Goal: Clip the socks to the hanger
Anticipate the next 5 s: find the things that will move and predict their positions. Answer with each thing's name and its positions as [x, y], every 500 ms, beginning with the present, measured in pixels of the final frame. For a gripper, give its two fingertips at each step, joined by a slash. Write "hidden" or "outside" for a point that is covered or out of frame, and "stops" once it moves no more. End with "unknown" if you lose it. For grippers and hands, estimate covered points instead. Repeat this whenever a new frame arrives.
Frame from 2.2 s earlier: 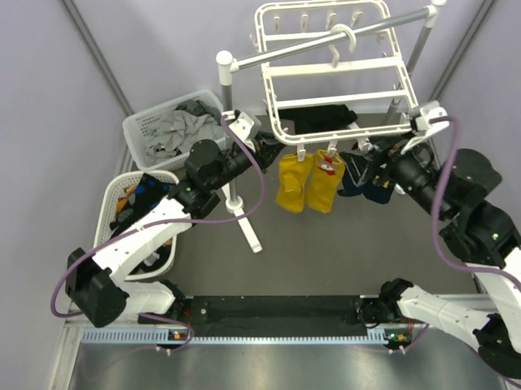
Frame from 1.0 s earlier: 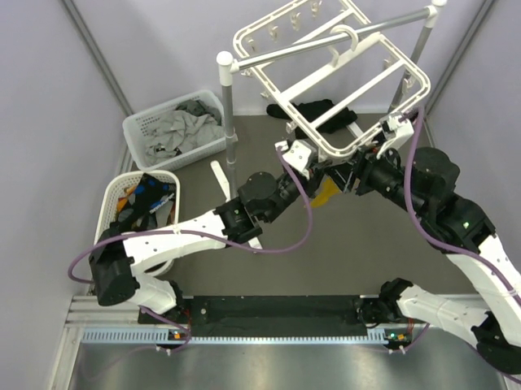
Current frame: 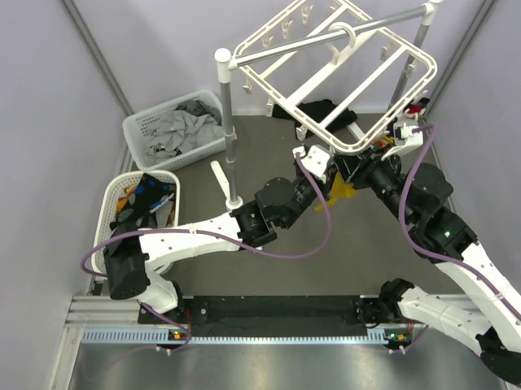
robot's left gripper: [337, 160]/[341, 162] [335, 162]/[343, 170] [321, 153]/[335, 175] [337, 154]/[344, 172] [341, 160]/[342, 164] [342, 160]/[345, 164] [344, 160]/[347, 164] [347, 160]/[351, 163] [350, 161]/[354, 164] [347, 160]/[355, 168] [311, 175]/[336, 198]
robot's right gripper: [335, 153]/[341, 152] [338, 152]/[341, 152] [338, 150]/[341, 149] [338, 150]/[340, 149] [338, 150]/[341, 149] [338, 152]/[349, 149] [338, 152]/[354, 150] [342, 147]/[358, 147] [345, 147]/[359, 147] [349, 146]/[354, 146] [347, 141]/[352, 142]

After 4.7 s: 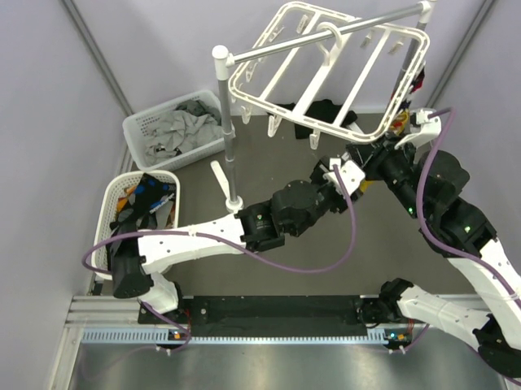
white clip hanger: [328, 71] [328, 71] [327, 71] [328, 71] [328, 71] [326, 71] [321, 69] [317, 68] stops
black sock with blue and white patches: [142, 200] hidden hidden [142, 200] [142, 200] [142, 200] [137, 197] [133, 188] [154, 165] [208, 166] [285, 195]
robot's left gripper: [341, 165]/[358, 182] [280, 170]/[309, 189] [162, 172]/[191, 166] [139, 184]/[160, 176] [149, 191]/[160, 186] [156, 189]/[158, 188] [149, 182]/[149, 182] [131, 158]/[131, 158] [116, 119]/[116, 119] [198, 124]/[198, 124] [303, 182]/[303, 182]
robot's right gripper: [348, 143]/[354, 143] [347, 142]/[352, 142] [348, 145]/[353, 145] [349, 147]/[354, 147] [349, 148]/[354, 148] [347, 149]/[352, 149] [346, 150]/[351, 149] [343, 150]/[348, 149] [341, 150]/[346, 149] stops

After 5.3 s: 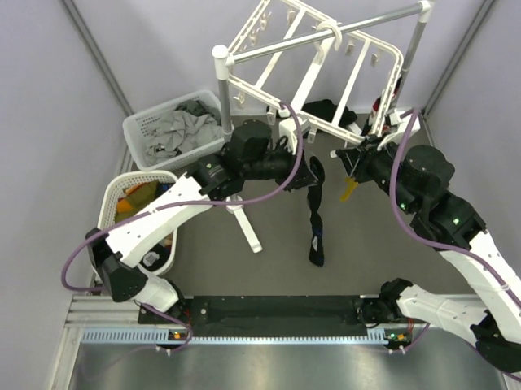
black sock with blue and white patches: [316, 211] [314, 199] [314, 195] [315, 196] [318, 194] [327, 194] [340, 194] [339, 192] stops
robot's left gripper: [317, 180]/[317, 180] [325, 171]/[325, 171] [327, 170]/[327, 170] [328, 170]/[328, 170] [333, 167]/[333, 167] [329, 163]/[334, 168] [298, 149]/[320, 170] [308, 135]/[332, 158] [313, 131]/[339, 147] [319, 133]/[338, 145] [331, 143]/[331, 143]
robot's right gripper: [339, 148]/[344, 147] [338, 149]/[343, 148] [335, 150]/[340, 149] [334, 150]/[339, 149] [333, 150]/[338, 149] [332, 152]/[352, 148] [344, 149]/[367, 147] [348, 149]/[374, 147] [353, 149]/[379, 147] stops

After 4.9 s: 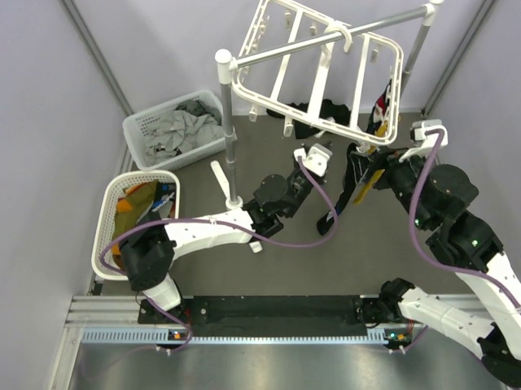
robot's left gripper: [330, 142]/[331, 143] [333, 149]/[333, 149] [331, 152]/[331, 152] [309, 146]/[330, 160] [296, 138]/[322, 153] [306, 133]/[327, 144] [315, 133]/[324, 138] [318, 138]/[323, 141] [333, 136]/[338, 140] [342, 146]/[347, 151] [328, 149]/[333, 153]
robot's right gripper: [353, 152]/[379, 148] [351, 153]/[376, 145] [355, 158]/[380, 150] [354, 166]/[378, 158] [355, 167]/[380, 159] [356, 166]/[381, 158] [358, 166]/[383, 159] [350, 167]/[373, 158] [337, 159]/[357, 153] [350, 144]/[371, 141] [339, 146]/[355, 143]

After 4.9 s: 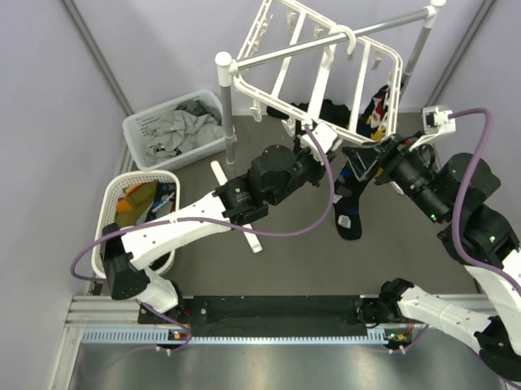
robot's left gripper: [331, 149]/[335, 153] [327, 153]/[331, 157] [332, 153]/[336, 158] [339, 153]/[343, 158] [332, 154]/[344, 167] [264, 154]/[290, 168] [179, 176]/[205, 175] [146, 184]/[164, 176] [159, 202]/[172, 196] [166, 201]/[166, 201] [152, 181]/[152, 181]
robot's right gripper: [343, 145]/[360, 142] [326, 150]/[342, 148] [328, 145]/[343, 145] [333, 140]/[342, 140] [340, 139]/[342, 139] [341, 138]/[344, 138] [346, 138]/[349, 138] [348, 138]/[351, 138] stops

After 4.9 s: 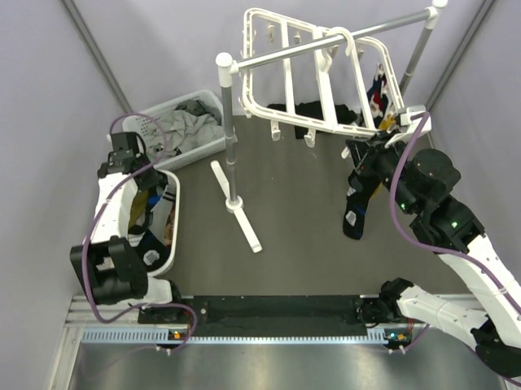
white clip hanger: [320, 75] [319, 73] [318, 72] [317, 73] [317, 74] [315, 77] [313, 78] [308, 77] [311, 76] stops
black sock with blue and white patches: [151, 227] [151, 192] [196, 179] [274, 204] [304, 200] [312, 194] [320, 189] [331, 195] [333, 196] [326, 191] [323, 186]
robot's left gripper: [154, 183]/[154, 183] [148, 151]/[148, 151] [176, 122]/[176, 122] [284, 177]/[284, 177] [317, 170]/[317, 170] [325, 167]/[325, 167] [330, 165]/[330, 165] [340, 180]/[340, 180] [337, 179]/[337, 179] [332, 166]/[332, 166] [331, 167]/[331, 167]

